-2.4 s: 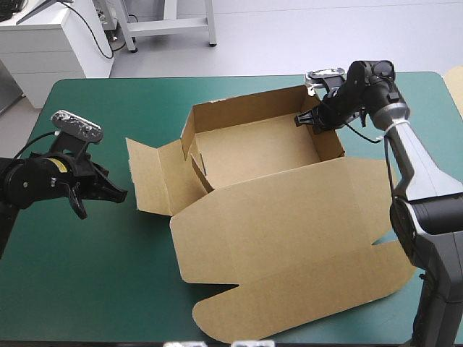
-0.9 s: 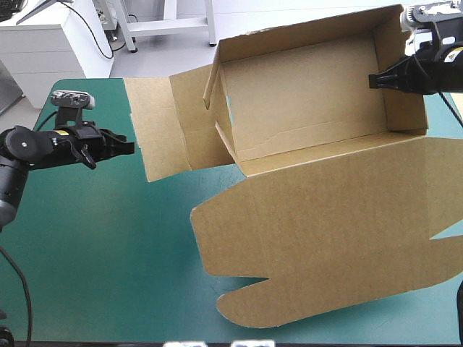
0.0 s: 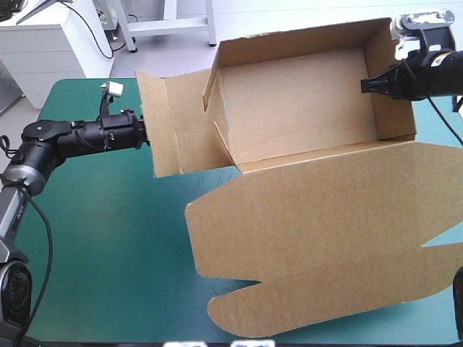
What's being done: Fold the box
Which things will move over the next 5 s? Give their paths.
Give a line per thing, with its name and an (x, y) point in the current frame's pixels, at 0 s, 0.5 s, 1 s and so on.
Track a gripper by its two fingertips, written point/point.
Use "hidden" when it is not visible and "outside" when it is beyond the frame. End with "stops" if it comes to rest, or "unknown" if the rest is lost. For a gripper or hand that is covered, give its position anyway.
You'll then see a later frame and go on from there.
brown cardboard box: (318, 180) (309, 181) (299, 181) (290, 178) (281, 176) (268, 172) (265, 171) (261, 168) (261, 201) (256, 224) (251, 229)
left gripper: (171, 131)/(171, 134) (190, 122)/(190, 126) (194, 110)/(194, 114) (198, 114)/(198, 119) (201, 119)/(201, 124) (195, 105)/(190, 124) (196, 124)/(187, 130) (191, 116)/(184, 118) (193, 136)/(186, 138) (196, 158)/(190, 158) (198, 161)/(191, 161)
right gripper: (380, 90)/(388, 89) (366, 96)/(374, 95) (352, 98)/(360, 97) (338, 98)/(346, 97) (324, 98)/(332, 97) (316, 96)/(324, 96) (313, 99)/(321, 98) (316, 98)/(324, 98) (314, 122)/(321, 121) (307, 148)/(313, 147) (305, 161)/(312, 161)

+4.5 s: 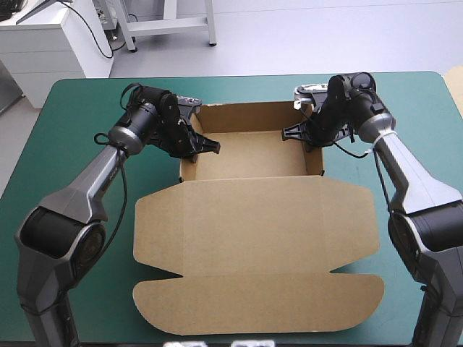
brown cardboard box: (256, 224) (251, 229) (248, 233) (248, 233) (248, 233) (254, 234) (269, 239) (281, 228) (320, 192) (386, 176) (413, 183)
left gripper: (196, 158)/(190, 158) (198, 161)/(191, 161) (209, 164)/(180, 158) (171, 180)/(151, 188) (133, 195)/(121, 218) (105, 213)/(96, 245) (93, 237)/(77, 268) (87, 253)/(66, 284) stops
right gripper: (307, 148)/(313, 147) (305, 161)/(312, 161) (294, 168)/(327, 163) (295, 163)/(329, 158) (296, 158)/(330, 153) (298, 156)/(328, 152) (303, 160)/(318, 157) (310, 148)/(316, 146) (362, 115)/(369, 114) (434, 103)/(441, 104) outside

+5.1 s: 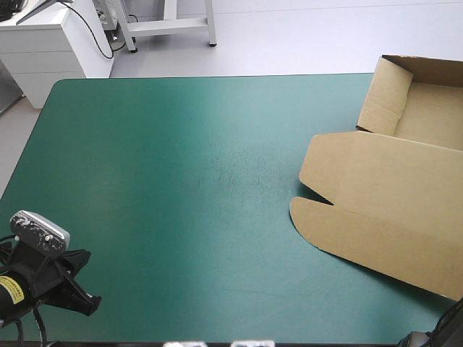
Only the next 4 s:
brown cardboard box: (420, 185) (412, 192) stops
left gripper: (90, 254)/(68, 285) (90, 254)/(68, 285) (90, 254)/(68, 285) (96, 266)/(74, 296) (102, 278)/(80, 307) (99, 279)/(77, 310) (105, 284)/(83, 315) (117, 295)/(96, 323) (118, 296)/(96, 323)
right gripper: outside outside outside outside (359, 176)/(399, 166) (376, 224)/(421, 216) (374, 266)/(418, 259) (374, 277)/(418, 271) (375, 278)/(419, 273)

